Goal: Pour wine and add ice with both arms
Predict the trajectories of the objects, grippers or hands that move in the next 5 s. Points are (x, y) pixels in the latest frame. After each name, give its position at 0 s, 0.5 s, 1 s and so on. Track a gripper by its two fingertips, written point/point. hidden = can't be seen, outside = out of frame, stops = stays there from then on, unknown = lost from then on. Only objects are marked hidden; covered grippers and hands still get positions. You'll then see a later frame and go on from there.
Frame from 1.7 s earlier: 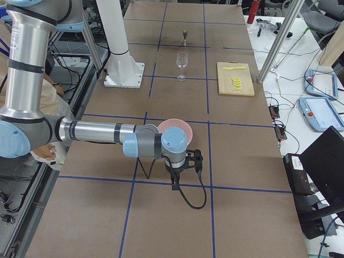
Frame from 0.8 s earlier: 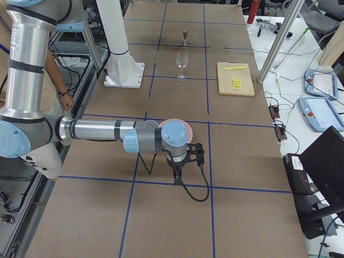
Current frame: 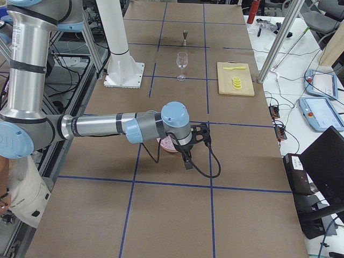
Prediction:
robot's left gripper: outside outside/(191, 0) (198, 9)/(193, 13) (193, 17)/(189, 22) (187, 25)/(184, 30) (184, 31)/(182, 36) (182, 37)/(180, 42) (181, 41)/(179, 46) (181, 43)/(180, 46) stops

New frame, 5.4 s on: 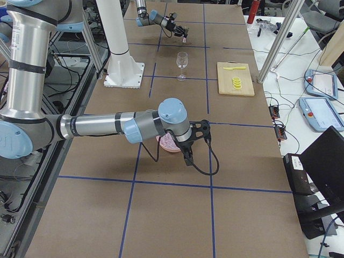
steel jigger: (185, 35) (187, 37) (188, 39) (189, 41) (189, 43) (189, 44) (188, 45) (188, 44) (189, 43) stops
robot's left gripper: (182, 41)/(181, 42) (183, 40)/(182, 42) (185, 43)/(184, 45) (187, 48)/(186, 50) (187, 50)/(186, 52) (187, 50)/(185, 53) (186, 50)/(185, 53) (186, 50)/(185, 53) (187, 49)/(186, 52) (188, 46)/(187, 48) (189, 43)/(188, 46)
robot's right gripper: (189, 144)/(192, 162) (189, 144)/(192, 162) (189, 144)/(192, 163) (188, 145)/(191, 163) (188, 145)/(191, 164) (189, 145)/(191, 164) (188, 146)/(190, 165) (187, 148)/(188, 166) (187, 149)/(187, 168) (185, 150)/(185, 169) (185, 151)/(184, 170)

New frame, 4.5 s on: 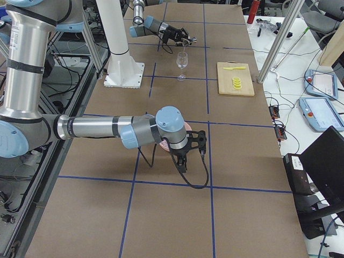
steel jigger: (189, 41) (189, 41) (188, 40) (188, 40) (189, 41) (190, 42) (191, 36) (192, 30) (191, 30) (188, 33) (186, 36)
robot's left gripper: (188, 46)/(187, 48) (189, 43)/(188, 46) (188, 44)/(187, 46) (187, 45)/(186, 48) (186, 51)/(185, 53) (188, 50)/(186, 52) (185, 42)/(183, 43) (188, 35)/(187, 36) (188, 37)/(188, 38) (185, 40)/(185, 42) (183, 42)/(182, 43)

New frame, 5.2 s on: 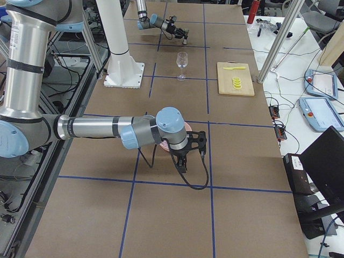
robot's left gripper: (182, 42)/(181, 44) (180, 44)/(179, 45) (180, 44)/(179, 45) (180, 44)/(179, 45) (180, 41)/(179, 45) (181, 34)/(180, 39) (182, 30)/(180, 35) (191, 27)/(187, 33) (205, 18)/(200, 26) (208, 7)/(204, 15) (197, 5)/(195, 10)

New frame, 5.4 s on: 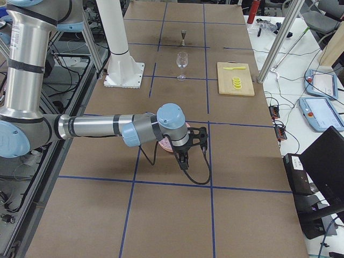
clear ice cube: hidden (170, 138) (170, 138) (170, 138) (170, 138) (170, 138) (170, 138) (171, 130) (176, 111) (182, 85) (184, 69)
robot's right gripper: (186, 147)/(187, 166) (188, 124)/(189, 140) (184, 116)/(183, 129) (178, 126)/(177, 136) (175, 129)/(174, 138) (173, 131)/(173, 138) (172, 134)/(172, 138) (173, 129)/(173, 132) (178, 108)/(179, 111) (184, 83)/(185, 86) (182, 59)/(182, 61)

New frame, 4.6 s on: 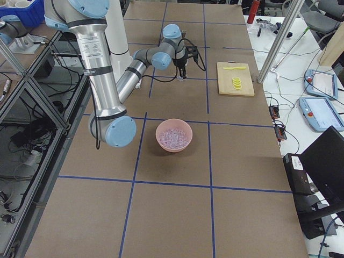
clear ice cube: (184, 79) (184, 66) (183, 54) (183, 52) (182, 55) (182, 57) (182, 60) (182, 63) stops
robot's right gripper: (185, 77)/(185, 79) (182, 56)/(182, 58) (184, 49)/(184, 51) (184, 51)/(184, 53) (183, 52)/(183, 54) (182, 48)/(181, 56) (189, 59)/(191, 68) (199, 98)/(205, 109) (181, 150)/(187, 165) (170, 177)/(172, 196) (173, 177)/(173, 197)

